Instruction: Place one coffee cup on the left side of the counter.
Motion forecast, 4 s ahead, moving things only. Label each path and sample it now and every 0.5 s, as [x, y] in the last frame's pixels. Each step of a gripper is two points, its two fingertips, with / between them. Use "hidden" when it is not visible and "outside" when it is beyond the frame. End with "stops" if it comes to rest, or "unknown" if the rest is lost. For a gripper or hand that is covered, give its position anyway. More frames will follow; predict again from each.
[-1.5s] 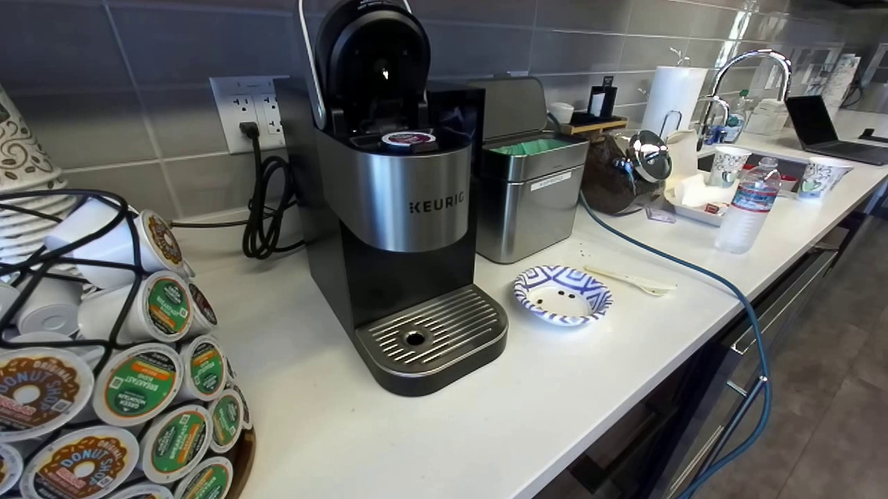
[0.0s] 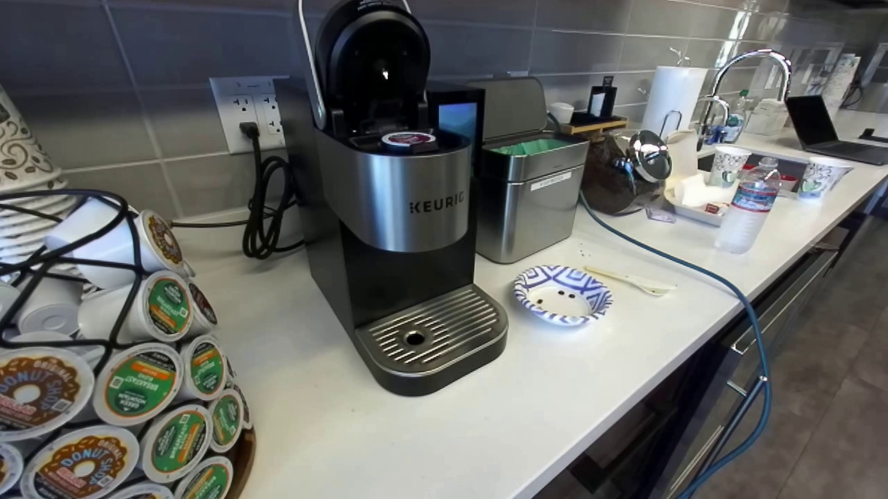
patterned paper coffee cup: hidden hidden hidden hidden [744, 83] [708, 179] [690, 186] [650, 203] [632, 218]
black robot gripper: outside outside outside outside [780, 37]/[785, 40] [733, 152]/[738, 156] [713, 162]/[719, 166] [671, 182]/[675, 186] [650, 196]/[654, 200]

